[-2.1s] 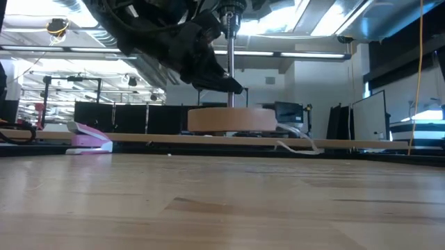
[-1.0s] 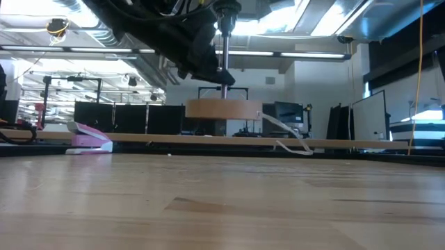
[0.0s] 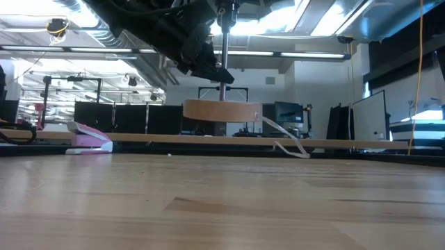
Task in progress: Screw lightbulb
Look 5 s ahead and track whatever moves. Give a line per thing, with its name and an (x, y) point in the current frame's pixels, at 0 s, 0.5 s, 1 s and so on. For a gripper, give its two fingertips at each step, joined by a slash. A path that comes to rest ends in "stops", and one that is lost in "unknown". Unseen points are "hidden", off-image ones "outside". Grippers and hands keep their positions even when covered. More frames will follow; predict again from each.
table lamp with round wooden base: (224, 69) (222, 75) (230, 98) (226, 108) (225, 111) (224, 114) stops
white lightbulb: hidden hidden (234, 0) (228, 1) (227, 4) stops
robot's left gripper: (231, 80)/(231, 80) (228, 89)/(229, 89) (237, 110)/(237, 110) (233, 120)/(234, 120) (231, 123)/(233, 122) (221, 113)/(225, 111) (231, 118)/(234, 115) (234, 123)/(234, 123) stops
robot's right gripper: outside outside (256, 27)/(256, 36) (256, 43)/(257, 51) (255, 42)/(256, 50) (256, 42)/(257, 51) (252, 36)/(254, 46) (247, 31)/(253, 43) (238, 31)/(241, 46) (217, 28)/(221, 42) (219, 26)/(220, 33)

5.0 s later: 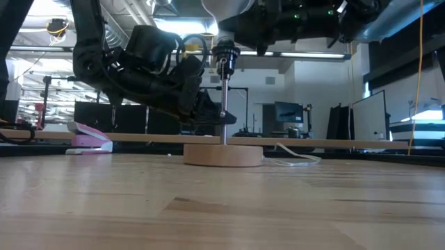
table lamp with round wooden base: (224, 115) (225, 111) (223, 115) (224, 115) (226, 105) (228, 92) (229, 72) (229, 76) (234, 86) (233, 102) (233, 104)
white lightbulb: (226, 8) (224, 5) (221, 10) (224, 10) (225, 6) (225, 1) hidden hidden hidden (232, 0) (234, 0)
robot's left gripper: (233, 123)/(234, 123) (233, 124)/(233, 124) (231, 125)/(232, 125) (233, 124)/(233, 124) (233, 124)/(234, 124) (238, 108)/(238, 107) (241, 74)/(240, 73) (241, 78)/(240, 77) (248, 93)/(248, 92) (243, 108)/(244, 108) (241, 110)/(242, 110)
robot's right gripper: (219, 26)/(220, 33) (217, 21)/(218, 28) (214, 39)/(219, 45) (217, 42)/(225, 46) (212, 30)/(227, 41) (243, 1)/(242, 19) outside outside outside (219, 22)/(226, 27) (216, 22)/(223, 28)

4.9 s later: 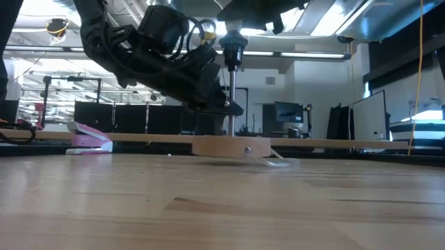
table lamp with round wooden base: (232, 104) (234, 103) (236, 90) (236, 69) (235, 70) (243, 90) (237, 101) (234, 108) stops
robot's left gripper: (241, 110)/(242, 110) (243, 109)/(243, 109) (247, 97)/(247, 96) (246, 66)/(245, 65) (245, 67)/(244, 66) (253, 99)/(253, 98) (244, 110)/(245, 110) (240, 118)/(241, 118) (236, 125)/(240, 124) (237, 134)/(239, 134) (239, 132)/(240, 132)
robot's right gripper: (219, 27)/(227, 32) (212, 13)/(221, 25) outside/(243, 3) outside outside outside/(222, 8) (229, 22)/(235, 27) (224, 17)/(227, 23) stops

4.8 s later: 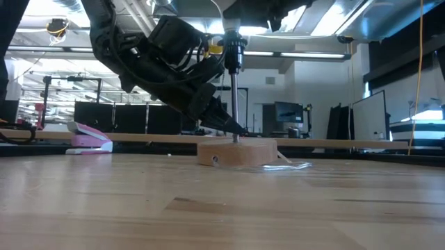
table lamp with round wooden base: (235, 109) (234, 109) (234, 109) (237, 109) (239, 109) (238, 109) (237, 109) (241, 108) (230, 94) (225, 73) (223, 79)
robot's left gripper: (240, 132)/(240, 132) (221, 122)/(222, 123) (219, 73)/(220, 66) (239, 65)/(238, 57) (254, 67)/(255, 58) (233, 60)/(233, 52) (241, 64)/(242, 57) (243, 63)/(244, 59) (236, 47)/(235, 41) (234, 16)/(227, 6) (235, 29)/(229, 19)
robot's right gripper: (224, 17)/(227, 23) (224, 17)/(227, 23) (224, 17)/(227, 23) (224, 16)/(227, 22) (224, 17)/(227, 23) (224, 17)/(227, 23) (224, 16)/(227, 22) (223, 16)/(227, 21) outside/(238, 11) outside outside

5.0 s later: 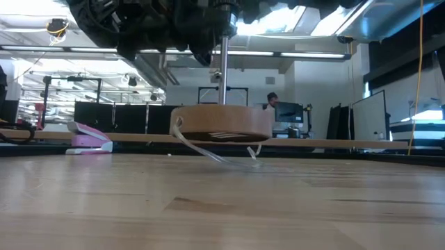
table lamp with round wooden base: (223, 79) (230, 86) (234, 93) (233, 93) (239, 88) (231, 78) (229, 84) (227, 91) (225, 97) (227, 91) (234, 83)
robot's left gripper: (235, 29)/(229, 19) (238, 38)/(236, 30) (235, 51)/(239, 46) (235, 50)/(239, 46) (242, 39)/(242, 33) (237, 24)/(231, 15) (236, 29)/(231, 19) (238, 46)/(237, 39) (227, 51)/(232, 48) (228, 47)/(233, 45) (239, 29)/(238, 23)
robot's right gripper: outside outside (223, 12)/(230, 17) (219, 13)/(231, 20) outside/(244, 7) outside outside outside/(222, 4) (217, 20)/(225, 25) (214, 20)/(229, 29) outside/(246, 2)

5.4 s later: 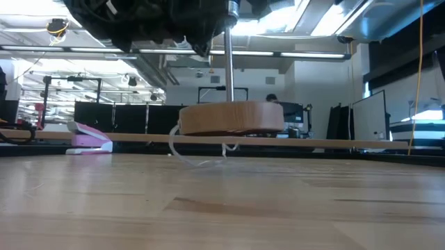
table lamp with round wooden base: (229, 74) (232, 78) (235, 81) (239, 85) (243, 88) (242, 81) (232, 83) (242, 86) (252, 97) (262, 102) (263, 106)
robot's left gripper: (232, 19)/(226, 10) (231, 22)/(225, 12) (235, 36)/(233, 28) (233, 48)/(236, 41) (234, 47)/(236, 42) (234, 24)/(229, 16) (232, 31)/(226, 22) (235, 42)/(233, 35) (235, 46)/(236, 43) (233, 51)/(233, 51) (231, 61)/(232, 55)
robot's right gripper: outside outside outside (231, 16)/(233, 17) (239, 12)/(241, 14) outside outside outside/(212, 0) (220, 23)/(227, 27) (219, 22)/(226, 26) (220, 27)/(227, 31)

